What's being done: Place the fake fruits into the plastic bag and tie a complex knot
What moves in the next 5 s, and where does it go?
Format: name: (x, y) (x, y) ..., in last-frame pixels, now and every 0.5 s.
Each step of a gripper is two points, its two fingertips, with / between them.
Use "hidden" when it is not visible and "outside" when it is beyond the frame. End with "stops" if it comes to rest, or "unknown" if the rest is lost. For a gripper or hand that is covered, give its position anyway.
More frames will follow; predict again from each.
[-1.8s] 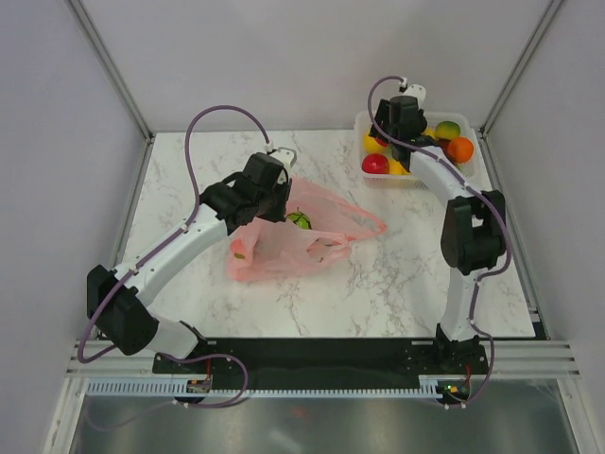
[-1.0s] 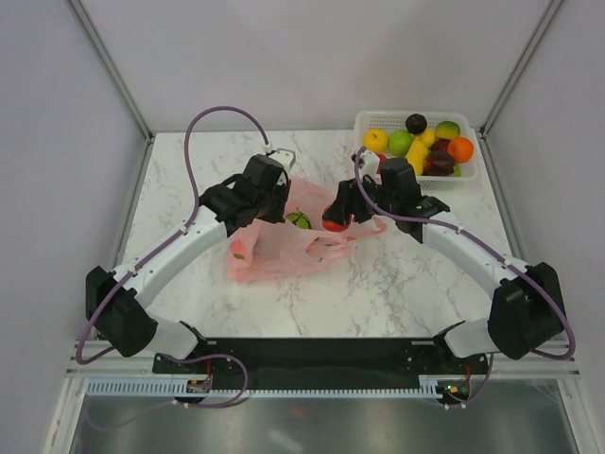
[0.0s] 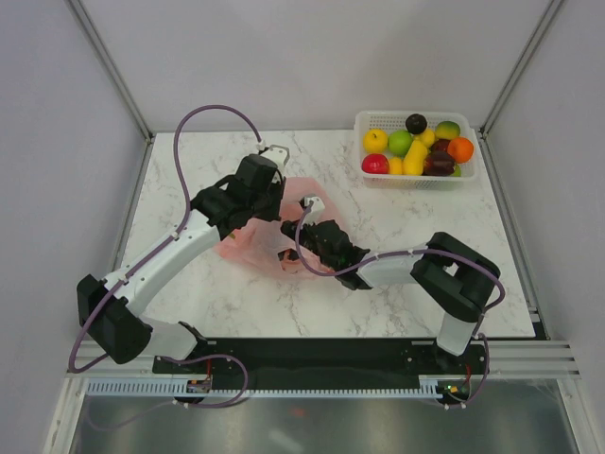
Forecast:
small red-orange fruit: hidden hidden (272, 253) hidden (284, 209) stops
red apple: (375, 165) (375, 165) (375, 165) (375, 165) (375, 165) hidden (375, 165) (374, 165) (376, 163) (376, 155) (333, 197)
yellow lemon: (395, 166) (395, 166) (395, 166) (395, 166) (395, 166) (395, 166) (395, 166) hidden (389, 167) (375, 166) (378, 166)
long yellow mango: (414, 159) (414, 159) (414, 159) (414, 159) (414, 159) (414, 159) hidden hidden hidden (401, 163) (401, 163)
robot's left gripper: (277, 207)/(277, 207) (264, 200)/(264, 200) (271, 203)/(271, 203) stops
robot's right gripper: (262, 244)/(278, 237) (259, 262)/(277, 260) (261, 249)/(281, 245) (266, 216)/(287, 215) (269, 217)/(295, 215) (293, 194)/(318, 192) (362, 129)/(392, 139) (362, 154)/(390, 160) (367, 160)/(390, 165) (372, 140)/(397, 143) (324, 201)/(341, 185)

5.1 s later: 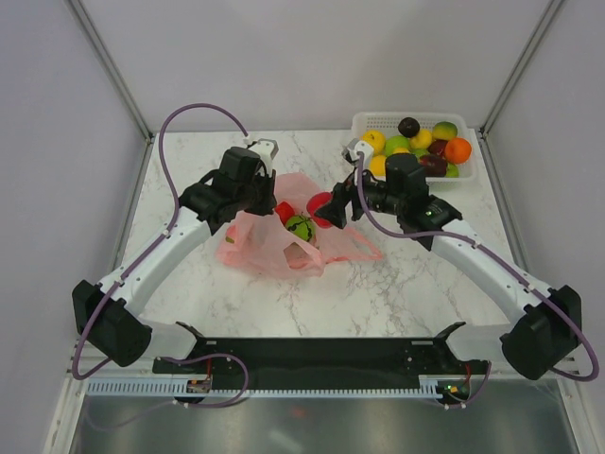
red apple: (321, 209) (302, 227) hidden hidden hidden hidden hidden hidden hidden hidden hidden
yellow lemon: (379, 166) (379, 166) (379, 166) (379, 166) (379, 166) (379, 166) (380, 167) (381, 167) (374, 162) (339, 195) (309, 219)
robot's right gripper: (316, 212)/(331, 194) (295, 228)/(309, 213) (268, 216)/(289, 200) (288, 198)/(308, 188) (352, 140)/(370, 142) (364, 164)/(389, 169) (370, 160)/(393, 168) (374, 163)/(393, 169) (374, 142)/(395, 147) (329, 199)/(345, 188) (306, 226)/(318, 213)

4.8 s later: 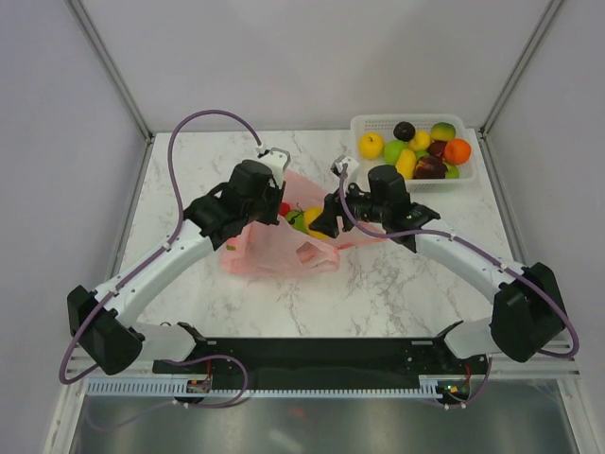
yellow lemon: (317, 222) (292, 212) hidden (278, 213) stops
long yellow mango: (405, 165) (405, 165) (405, 165) (404, 165) (403, 166) (401, 166) (399, 167) (381, 185) (357, 209) (322, 243) (304, 235)
green apple: (395, 152) (395, 152) (395, 152) (395, 152) hidden hidden (393, 153) (392, 157) (391, 163) stops
dark round fruit: (405, 131) (405, 131) (405, 131) (405, 131) hidden hidden hidden hidden (395, 144) stops
robot's left gripper: (279, 207)/(279, 207) (277, 212)/(277, 212) (269, 211)/(269, 211) (268, 212)/(268, 212) (269, 214)/(269, 214) (274, 220)/(274, 220) (275, 221)/(275, 221) (276, 222)/(276, 222) (276, 221)/(276, 221) (272, 219)/(272, 219) (272, 218)/(272, 218)
robot's right gripper: (311, 225)/(324, 212) (286, 216)/(302, 206) (283, 202)/(309, 193) (341, 165)/(361, 166) (388, 155)/(408, 160) (393, 163)/(414, 168) (395, 163)/(415, 168) (388, 130)/(409, 133) (356, 192)/(371, 183) (312, 245)/(324, 235) (287, 221)/(302, 214)

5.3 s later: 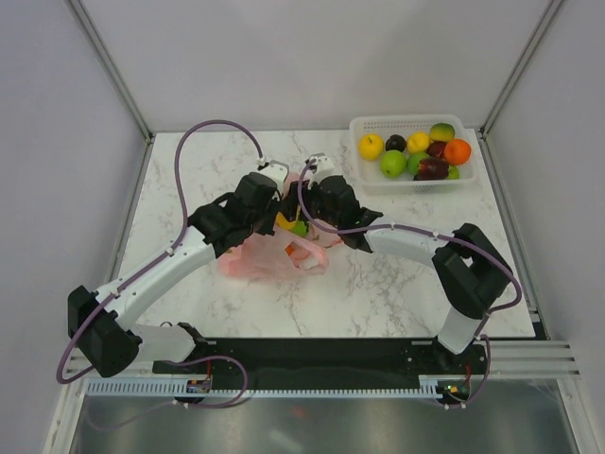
long yellow mango: (292, 229) (319, 265) (324, 276) (324, 280) (323, 280) (326, 279) (319, 258) (300, 223) (287, 214) (283, 212) (282, 212)
robot's right gripper: (278, 205)/(296, 200) (292, 202)/(313, 197) (314, 202)/(338, 196) (338, 246)/(368, 251) (320, 261)/(349, 266) (318, 270)/(341, 272) (321, 257)/(343, 257) (290, 214)/(309, 207) (272, 196)/(290, 191) (276, 197)/(299, 194) (289, 177)/(311, 174)

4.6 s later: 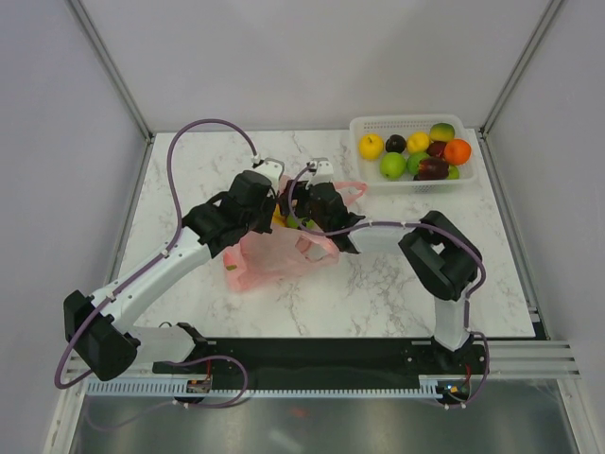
robot's right gripper: (278, 197)/(301, 194) (295, 176)/(316, 172) (341, 187)/(357, 182) (353, 194)/(369, 188) (347, 185)/(367, 175) (345, 191)/(362, 180) (348, 193)/(365, 184) (344, 193)/(362, 182) (335, 192)/(350, 180) (337, 195)/(353, 182) (329, 191)/(339, 180)

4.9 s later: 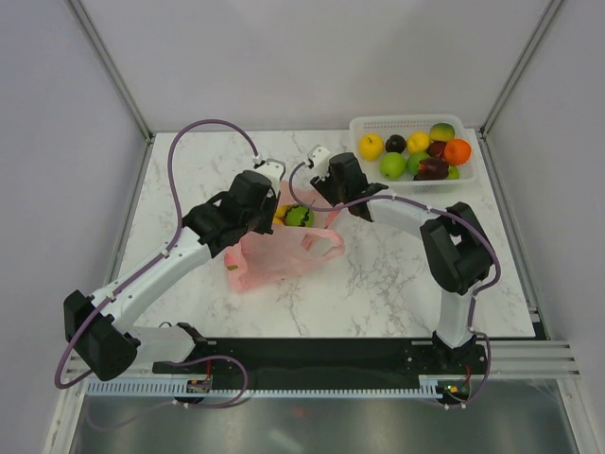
pink plastic bag: (284, 236) (285, 236) (286, 236) (286, 235) (286, 232) (285, 232) (284, 228) (283, 226) (282, 225) (292, 224) (320, 221)
yellow lemon: (276, 219) hidden hidden hidden hidden hidden hidden (275, 249) (274, 249) (273, 249) hidden
long yellow mango: (282, 214) hidden hidden hidden hidden (283, 219) (277, 229) (273, 233) (273, 233) (287, 228) (320, 215)
robot's left gripper: (270, 216)/(270, 216) (270, 216)/(270, 216) (270, 211)/(294, 220) (290, 233)/(324, 236) (316, 255)/(346, 243) (335, 232)/(335, 232) (283, 246)/(283, 246) (272, 252)/(272, 252) (265, 255)/(265, 255) (260, 256)/(260, 256) (264, 241)/(264, 241)
robot's right gripper: (329, 191)/(341, 178) (341, 184)/(341, 184) (366, 194)/(370, 193) (376, 197)/(389, 196) (390, 193)/(404, 194) (392, 192)/(405, 193) (361, 212)/(384, 206) (361, 213)/(381, 211) (353, 202)/(372, 205) (350, 198)/(358, 201) (365, 172)/(365, 172)

